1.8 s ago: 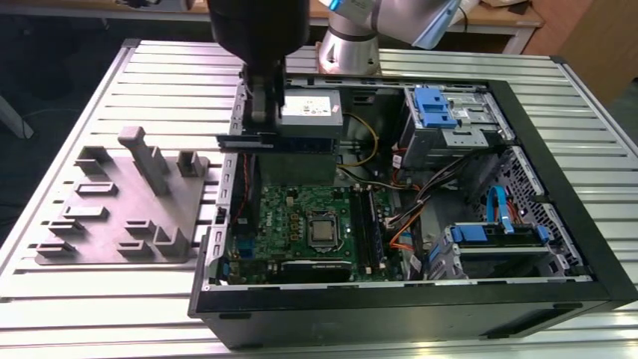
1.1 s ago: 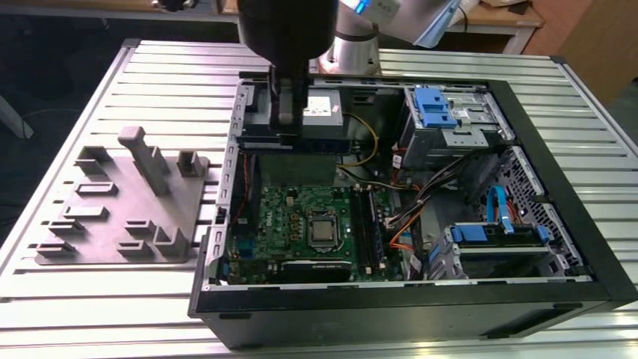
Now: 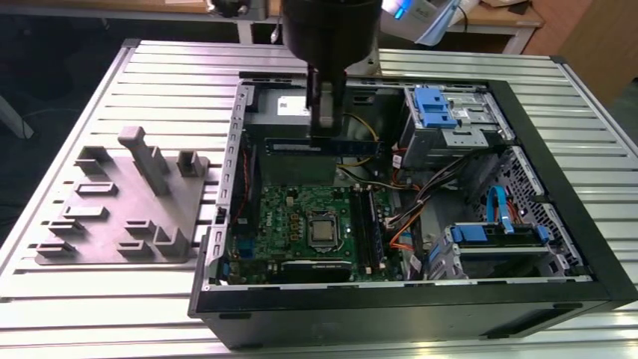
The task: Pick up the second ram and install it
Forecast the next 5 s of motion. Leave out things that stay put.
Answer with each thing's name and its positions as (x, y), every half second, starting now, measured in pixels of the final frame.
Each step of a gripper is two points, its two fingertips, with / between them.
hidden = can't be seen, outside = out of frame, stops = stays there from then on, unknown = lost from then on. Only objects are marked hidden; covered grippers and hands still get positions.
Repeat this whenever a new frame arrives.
dark blue RAM stick: (322, 147) (335, 148) (341, 151) (343, 156) (342, 158) (342, 161) (341, 164) (342, 168) (344, 171) (344, 175) (343, 178)
gripper: (318, 151)/(318, 151) (332, 152)/(332, 152) (339, 154)/(339, 154) (340, 158)/(340, 158) (339, 162)/(339, 162) (339, 163)/(339, 163) (339, 167)/(339, 167) (340, 170)/(340, 170) (342, 173)/(342, 173) (342, 177)/(342, 177) (342, 180)/(342, 180)

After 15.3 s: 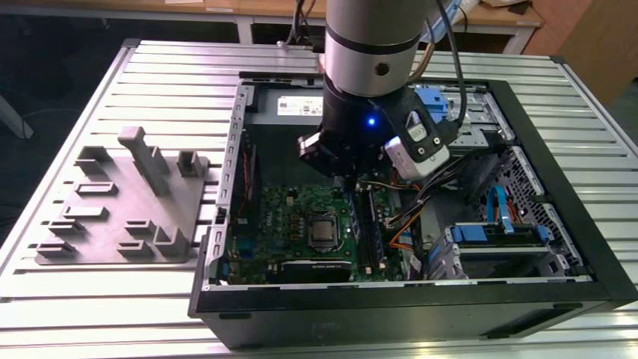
dark blue RAM stick: (352, 195) (353, 197) (354, 198) (355, 200) (356, 201) (357, 202) (358, 203) (359, 204) (362, 207) (365, 209) (368, 212)
gripper: (349, 193)/(349, 193) (349, 194)/(349, 194) (349, 194)/(349, 194) (352, 194)/(352, 194) (354, 196)/(354, 196) (354, 198)/(354, 198) (354, 199)/(354, 199) (356, 200)/(356, 200) (359, 201)/(359, 201) (361, 203)/(361, 203) (365, 203)/(365, 203)

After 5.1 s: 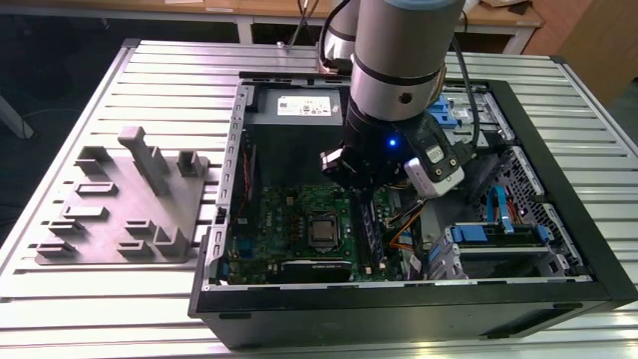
dark blue RAM stick: (369, 212) (368, 216) (367, 219) (365, 220) (364, 221) (363, 223) stops
gripper: (366, 204)/(366, 204) (365, 207)/(365, 207) (364, 209)/(364, 209) (364, 211)/(364, 211) (364, 213)/(364, 213) (363, 214)/(363, 214) stops

